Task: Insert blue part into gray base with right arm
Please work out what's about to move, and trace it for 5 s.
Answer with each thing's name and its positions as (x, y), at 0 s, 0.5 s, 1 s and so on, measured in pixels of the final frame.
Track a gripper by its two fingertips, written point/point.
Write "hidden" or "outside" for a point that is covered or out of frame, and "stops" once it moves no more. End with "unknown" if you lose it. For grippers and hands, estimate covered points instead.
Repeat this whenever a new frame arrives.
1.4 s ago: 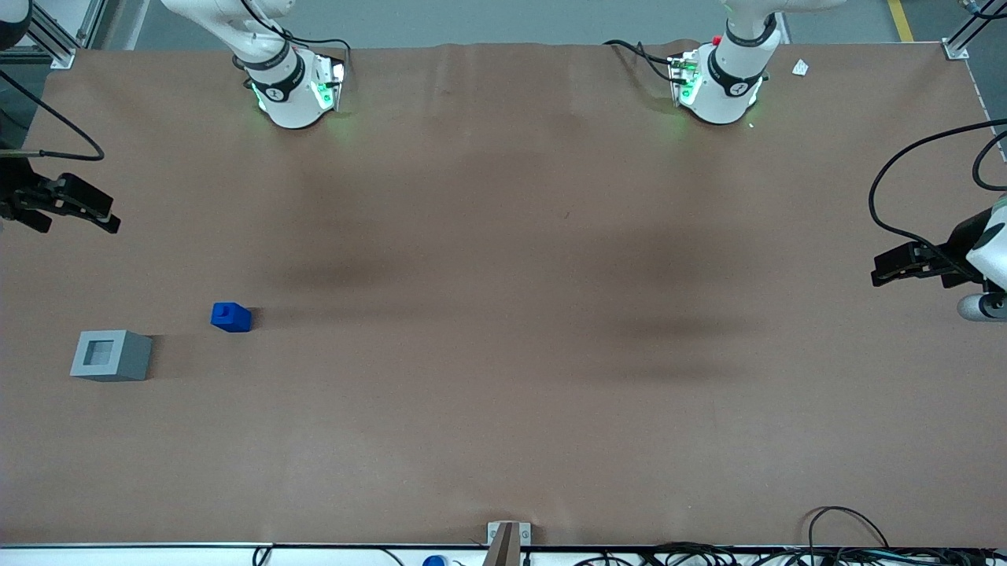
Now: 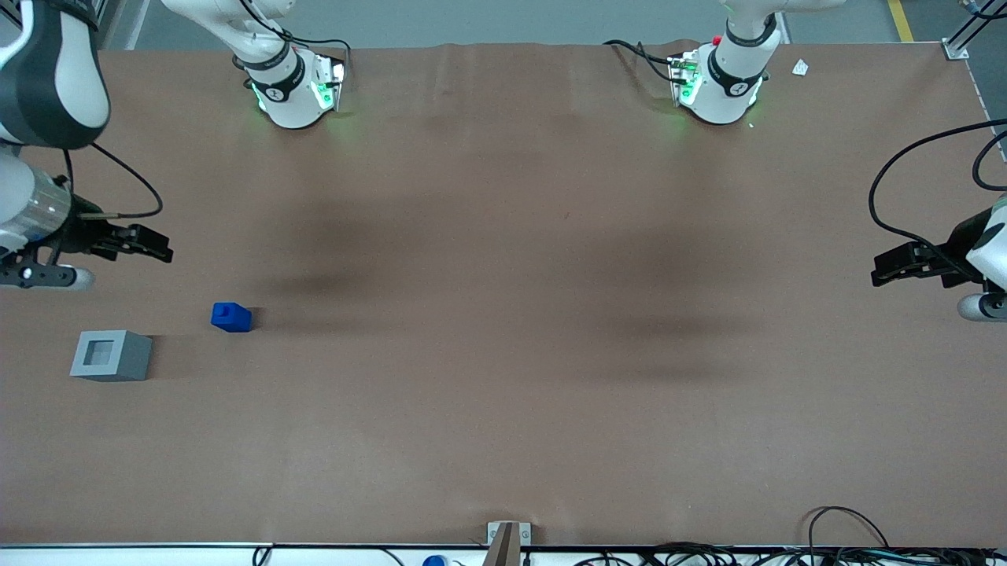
blue part: (231, 318) (231, 318) (231, 318) (231, 318) (231, 318) (229, 317) (203, 320) (142, 331) (107, 336) (80, 340) (86, 344)
gripper: (118, 255)/(169, 256) (158, 293)/(198, 293) (181, 316)/(218, 314) (195, 322)/(229, 320) (203, 322)/(235, 319) (213, 319)/(235, 317) (188, 318)/(211, 317) (113, 335)/(139, 335) (63, 334)/(89, 335) (57, 343)/(81, 343) (63, 346)/(87, 345)

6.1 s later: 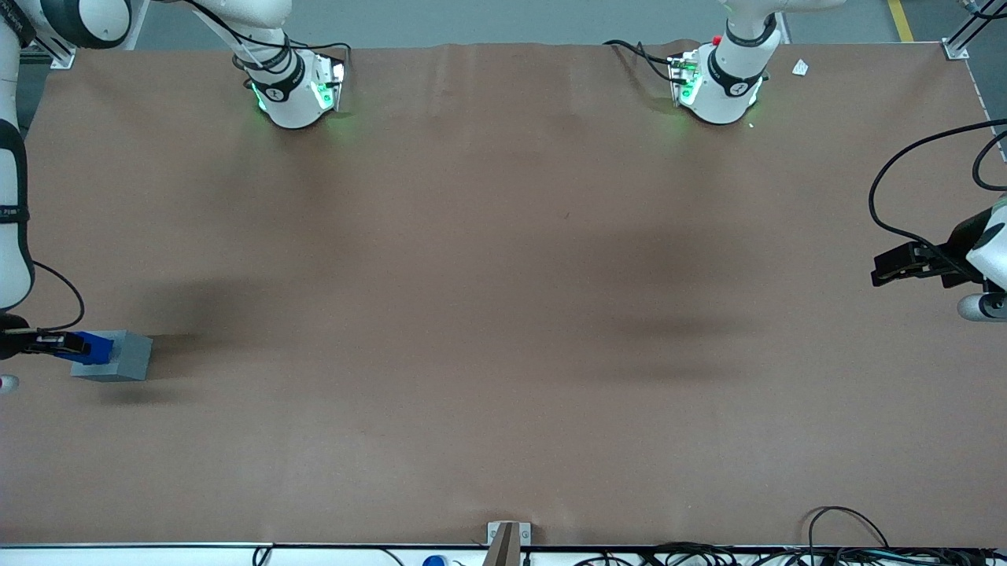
gripper: (65, 350)/(89, 349) (65, 354)/(90, 353) (63, 353)/(88, 353) (63, 353)/(88, 353) (64, 353)/(88, 352) (65, 352)/(89, 352) (65, 350)/(90, 350) (66, 350)/(90, 350) (65, 350)/(93, 349) (50, 347)/(95, 346) (13, 318)/(65, 319)

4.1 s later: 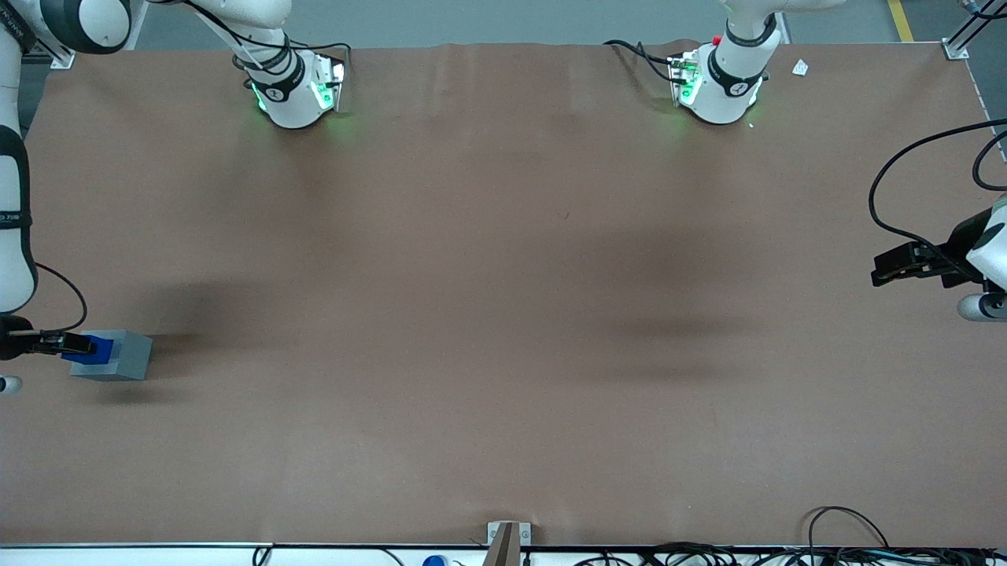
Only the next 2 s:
gripper: (60, 349)/(95, 349) (37, 345)/(84, 343) (28, 300)/(81, 303) (68, 247)/(127, 254) (69, 210)/(130, 214)

